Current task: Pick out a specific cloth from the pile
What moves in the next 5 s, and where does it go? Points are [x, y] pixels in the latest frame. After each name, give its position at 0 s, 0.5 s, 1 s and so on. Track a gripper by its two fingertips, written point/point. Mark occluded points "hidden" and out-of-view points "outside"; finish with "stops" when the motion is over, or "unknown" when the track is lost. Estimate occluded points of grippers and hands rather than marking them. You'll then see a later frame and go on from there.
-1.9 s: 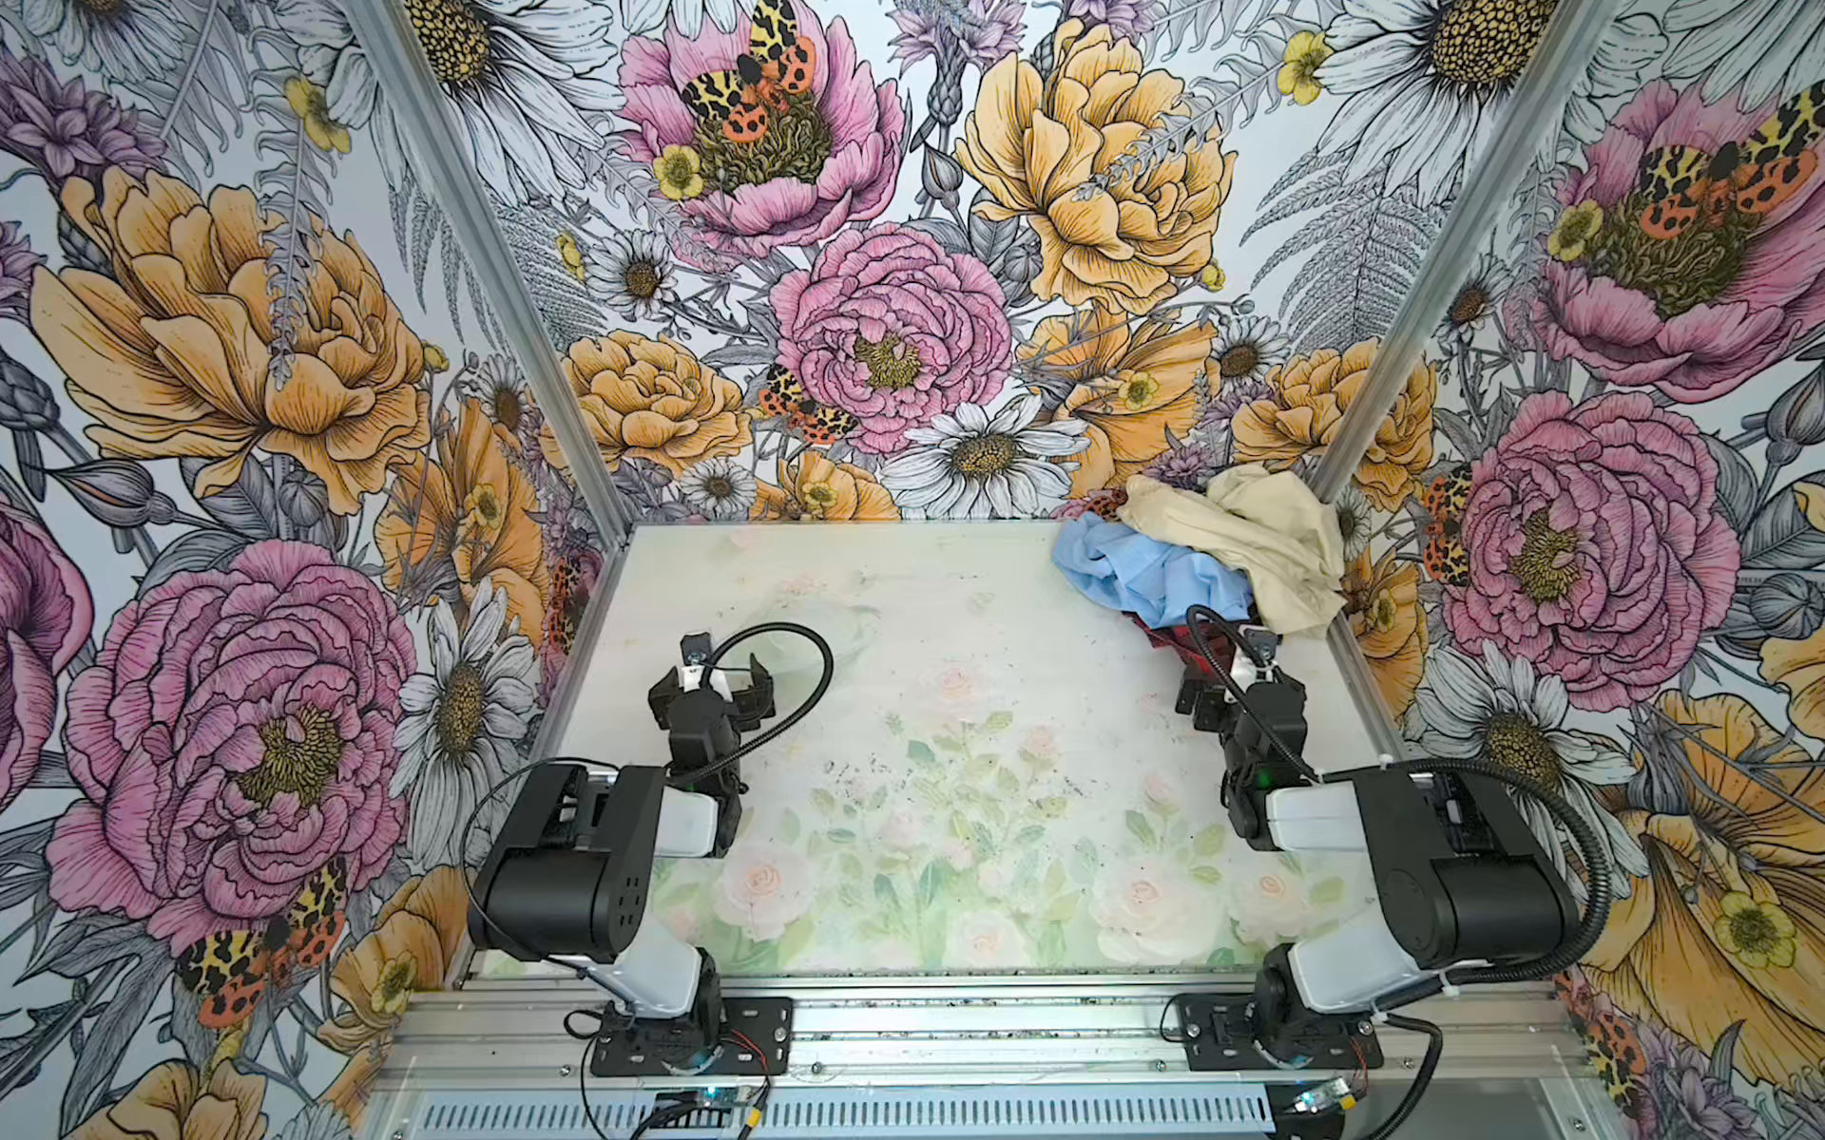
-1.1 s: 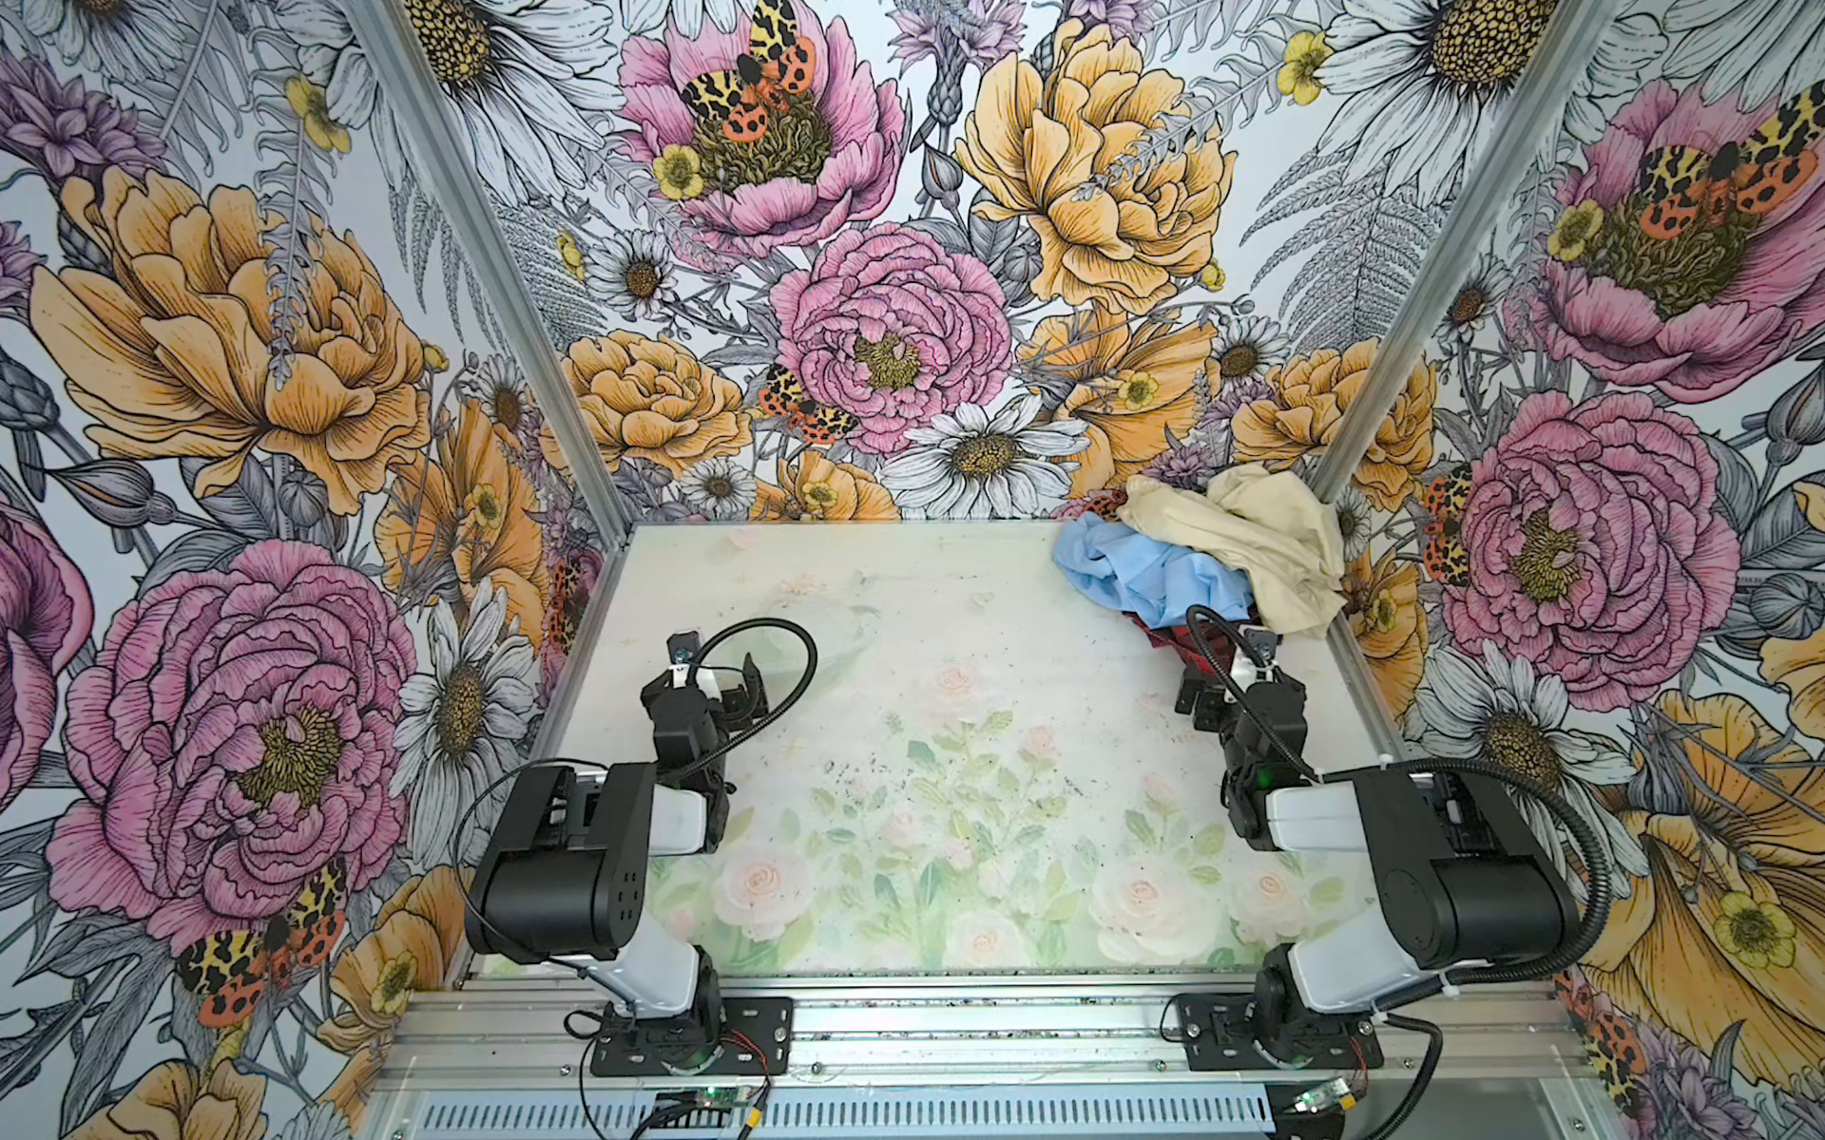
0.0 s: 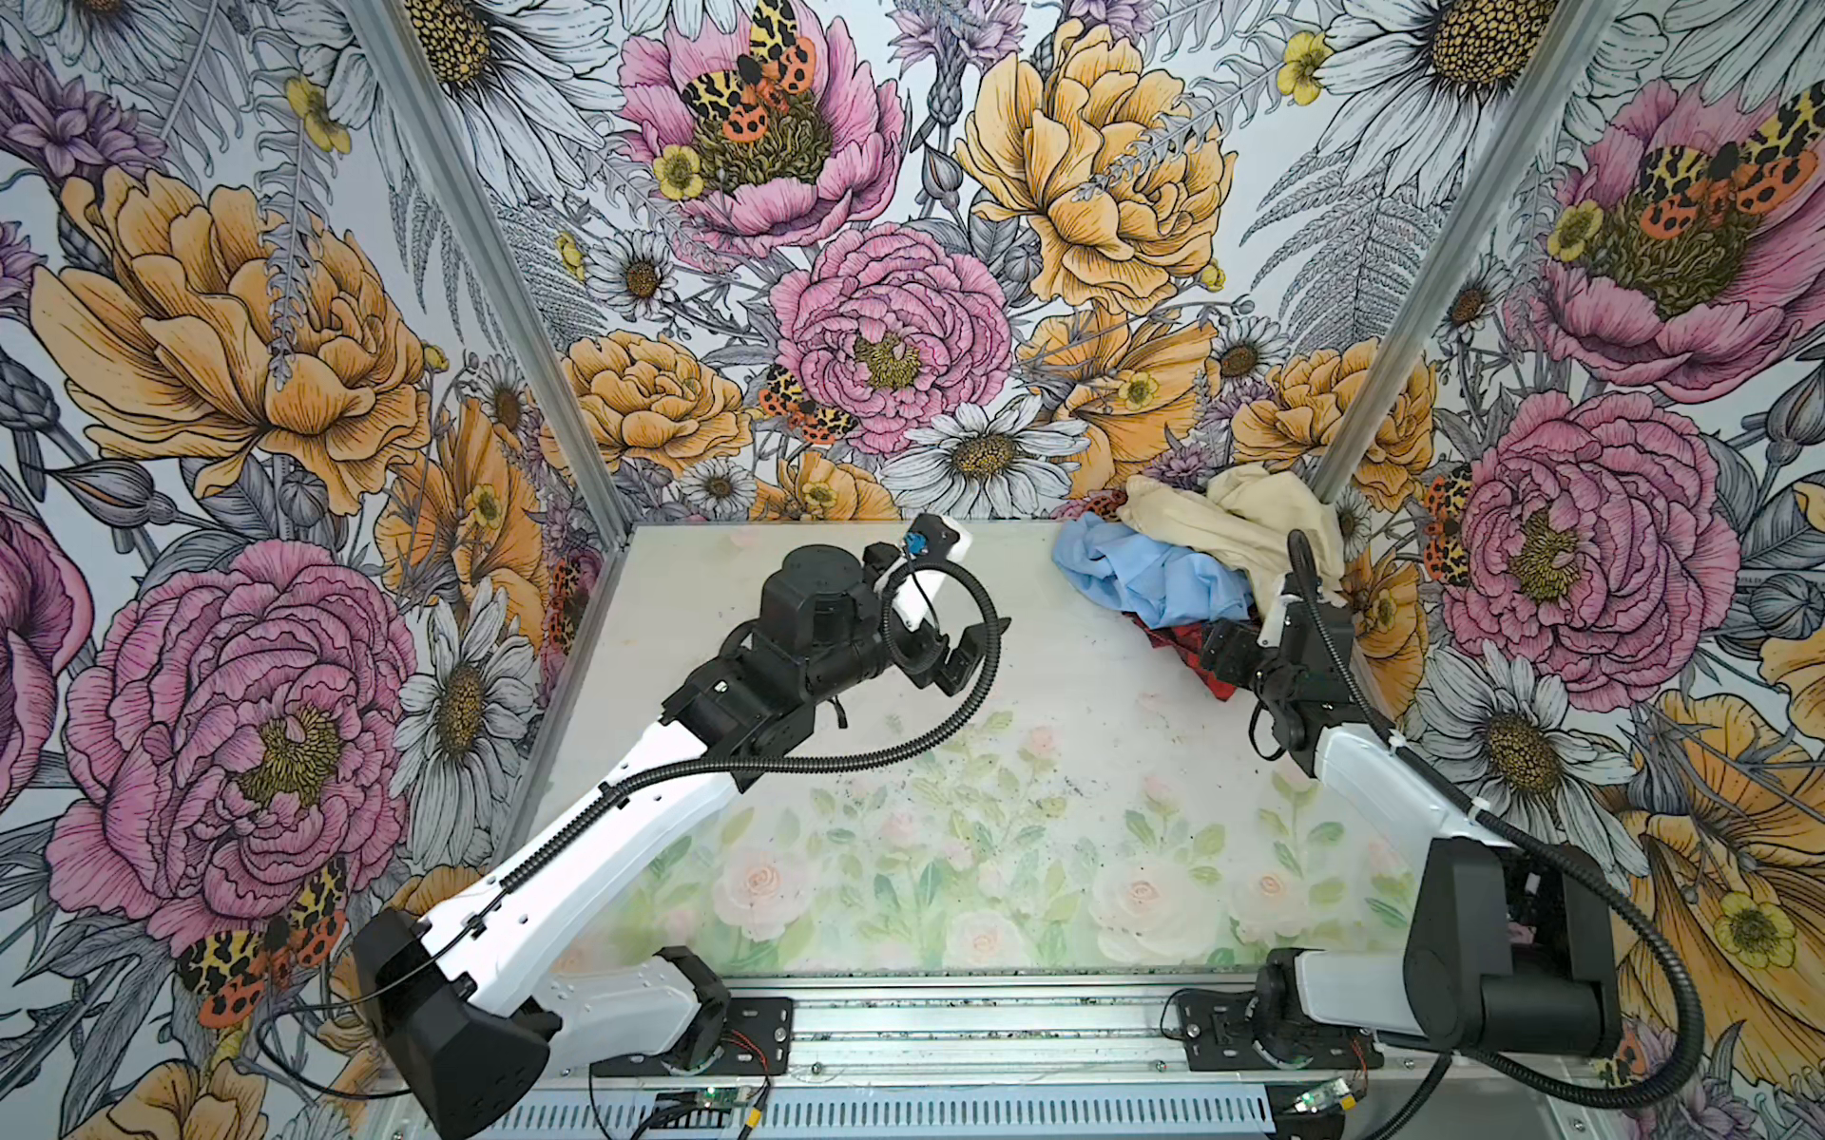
red and black plaid shirt: [1192, 607] [1192, 607] [1199, 612] [1235, 499] [1045, 565] [943, 630] [907, 646] stops
light blue cloth: [1146, 573] [1146, 573] [1144, 559] [1148, 585] [1159, 600] [1140, 606] stops
left gripper: [924, 556]/[1009, 621] [914, 598]/[986, 659] [908, 602]/[976, 662] [886, 585]/[955, 650] [815, 566]/[898, 617] [783, 562]/[866, 603] [823, 621]/[869, 636] [842, 632]/[872, 641] [828, 619]/[861, 627] [815, 611]/[854, 617] [797, 644]/[837, 650]
right gripper: [1203, 636]/[1255, 624] [1184, 643]/[1221, 629] [1203, 608]/[1222, 602] [1186, 304]/[1201, 297] [973, 342]/[985, 335] [955, 543]/[959, 555] [992, 654]/[1002, 683] [986, 699]/[1012, 743] stops

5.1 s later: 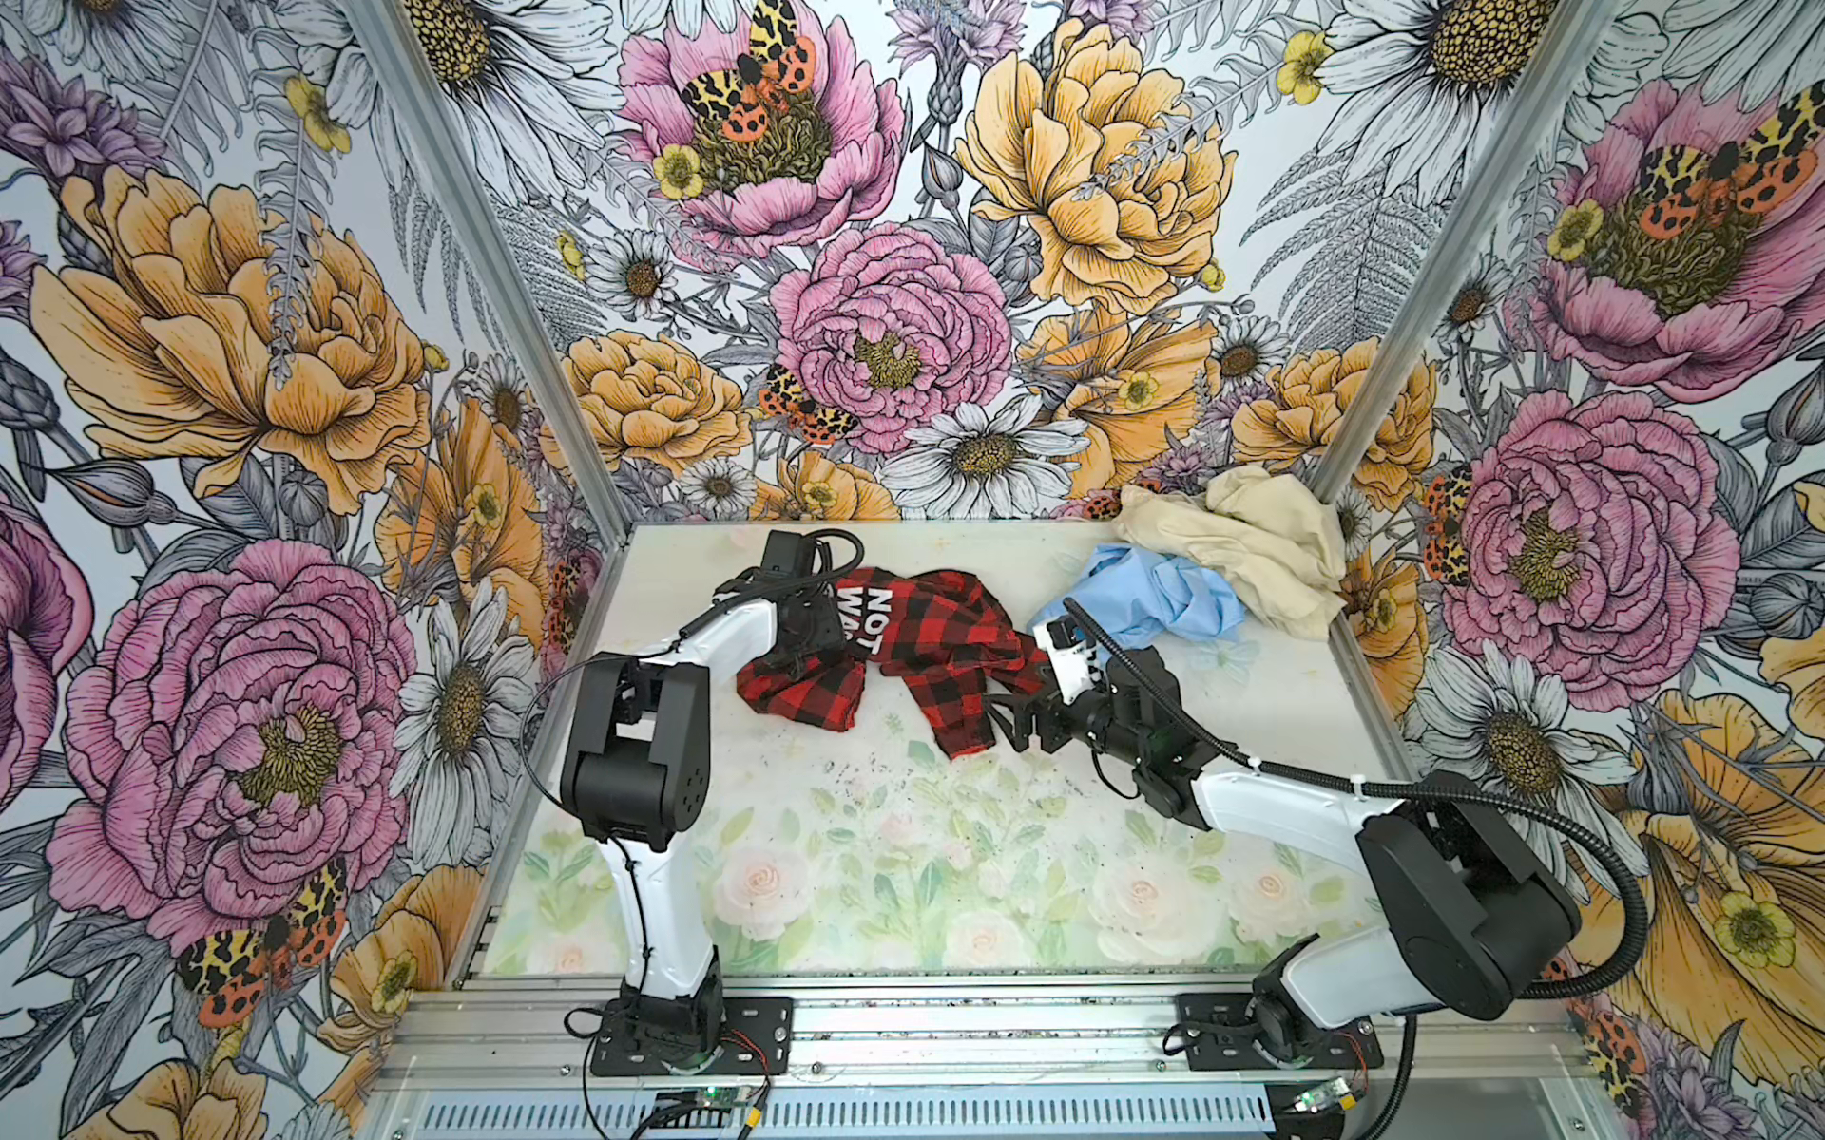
red and black plaid shirt: [895, 647] [896, 647] [879, 624] [805, 534] [821, 556] [791, 598] [770, 625] stops
left gripper: [793, 653]/[833, 658] [813, 649]/[827, 652] [812, 568]/[823, 572] [758, 400]/[770, 406] [801, 450]/[813, 456] [740, 528]/[753, 532] [716, 582]/[741, 590] [785, 612]/[820, 626] [803, 631]/[840, 646] [815, 703]/[850, 723] [792, 744]/[826, 773]

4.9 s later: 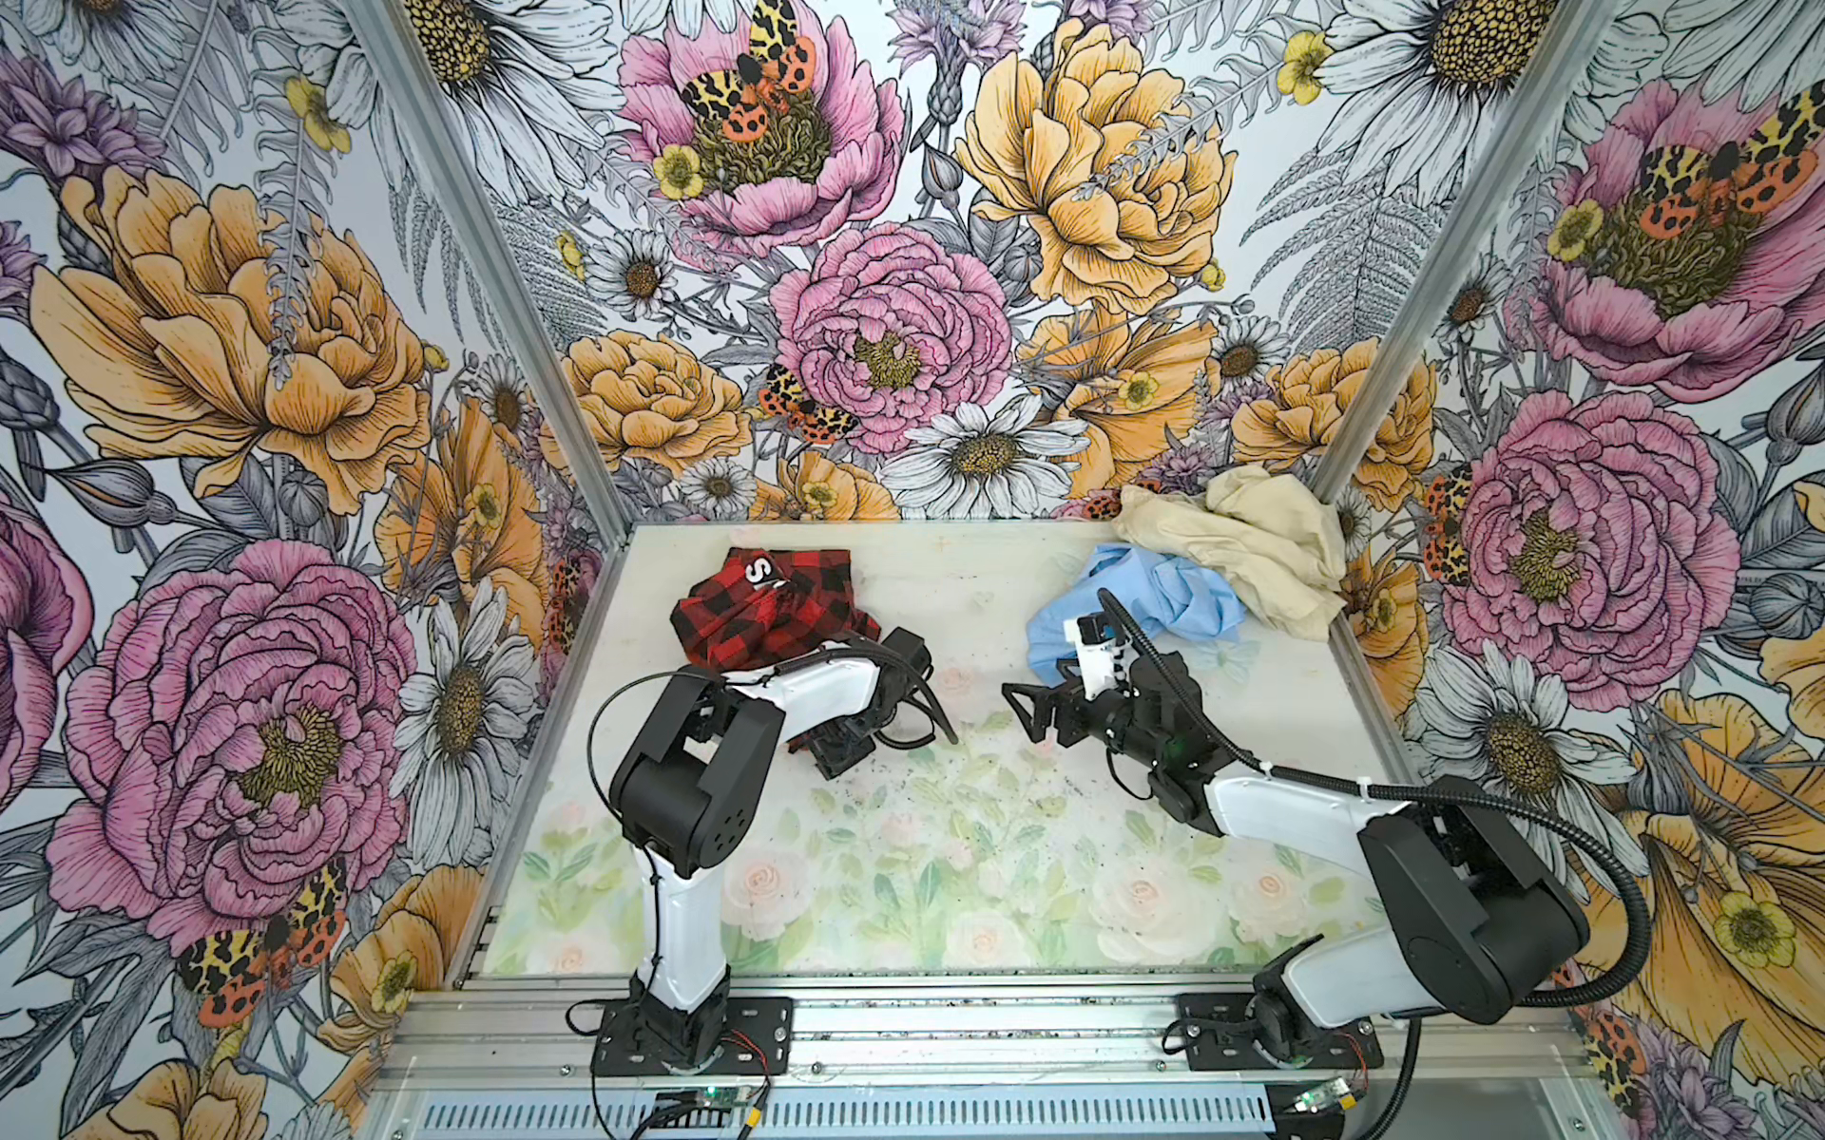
left gripper: [790, 747]/[827, 778] [801, 735]/[821, 752] [810, 684]/[824, 695] [775, 578]/[786, 582] [761, 594]/[784, 597] [743, 590]/[780, 593] [763, 591]/[797, 593] [770, 593]/[794, 596] [786, 584]/[820, 589] [858, 618]/[893, 628] [885, 659]/[916, 670]

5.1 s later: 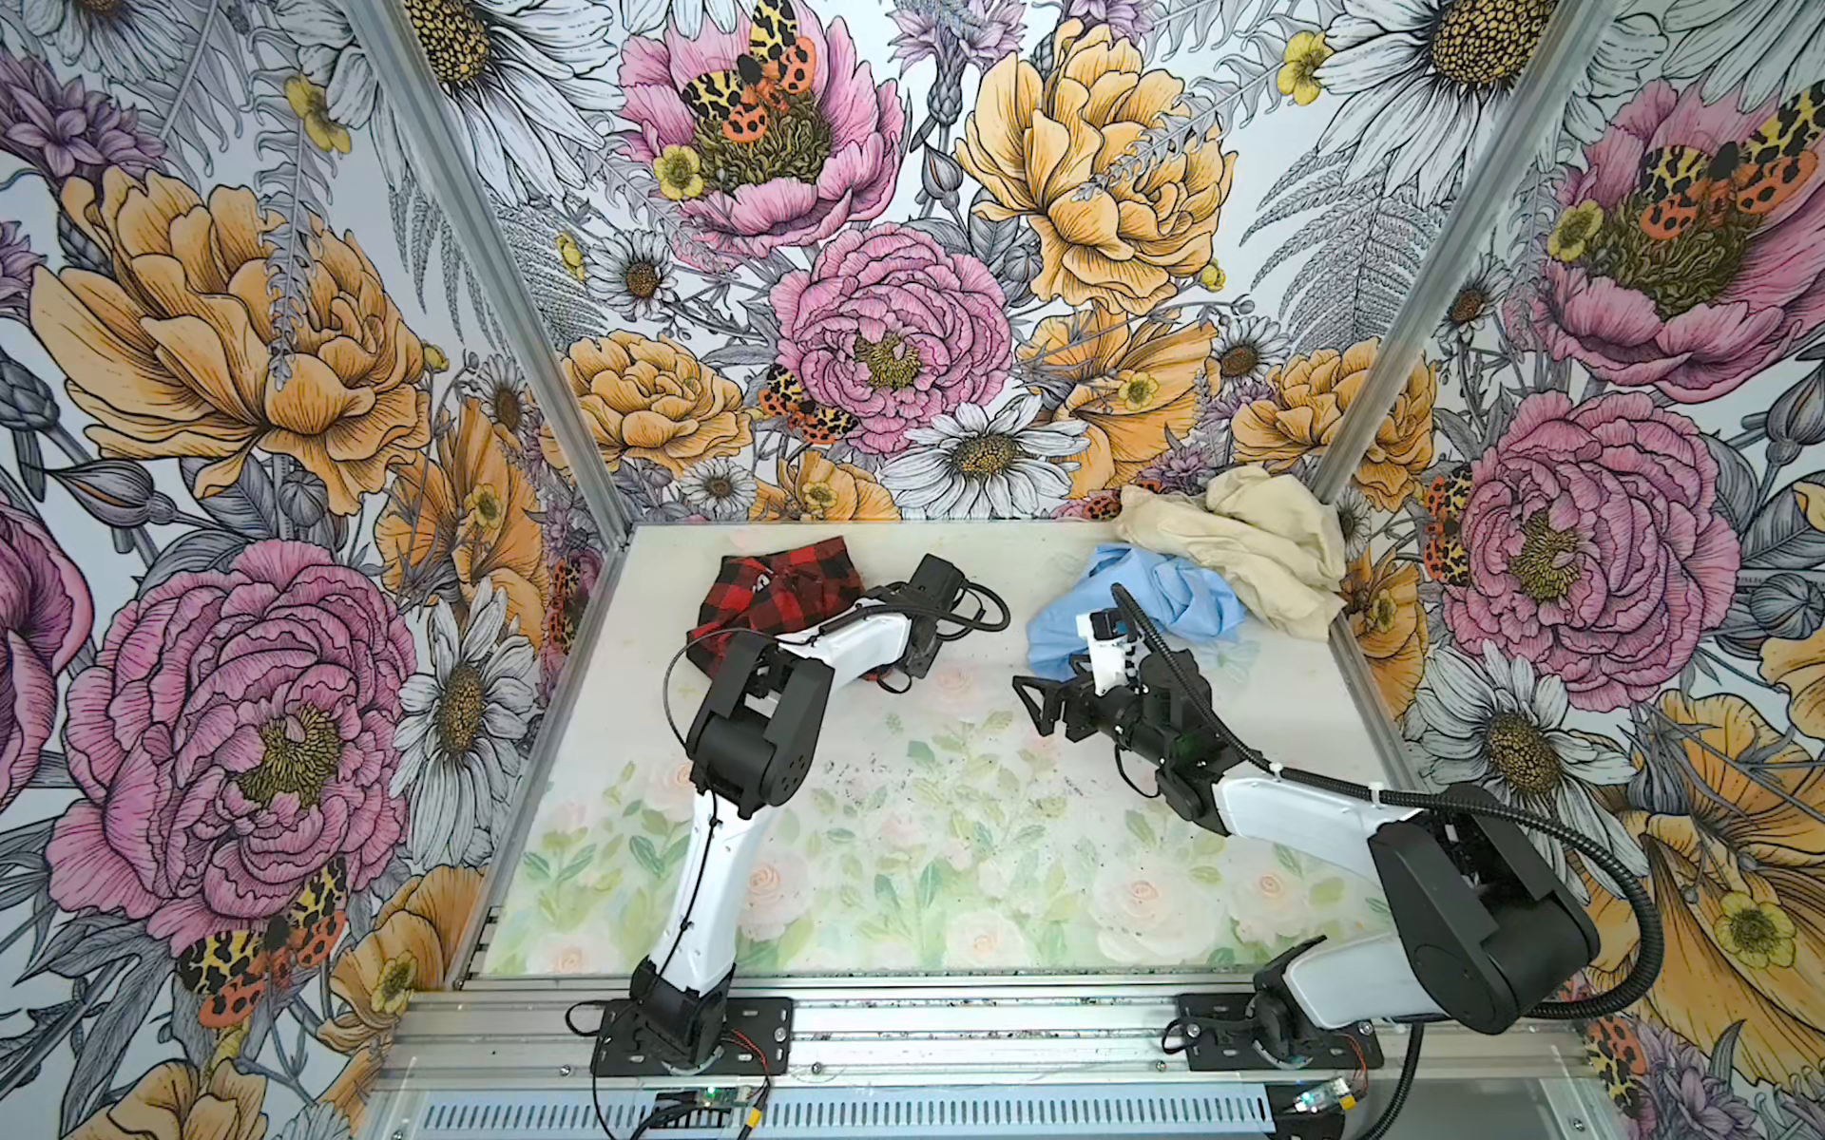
left gripper: [887, 667]/[918, 678] [889, 659]/[903, 665] [835, 587]/[849, 591] [737, 591]/[752, 594] [732, 627]/[757, 625] [782, 594]/[808, 597] [771, 598]/[800, 601] [744, 589]/[782, 592] [727, 573]/[774, 576] [682, 629]/[759, 626] [668, 684]/[745, 674]
right gripper: [1012, 678]/[1044, 732] [1012, 678]/[1044, 732] [1015, 676]/[1046, 732] [1013, 678]/[1044, 732] [1012, 681]/[1044, 735] [1012, 681]/[1044, 735] [1012, 681]/[1044, 735] [1012, 681]/[1044, 735] [1033, 670]/[1062, 724] [1136, 665]/[1189, 690] [1206, 683]/[1289, 684]

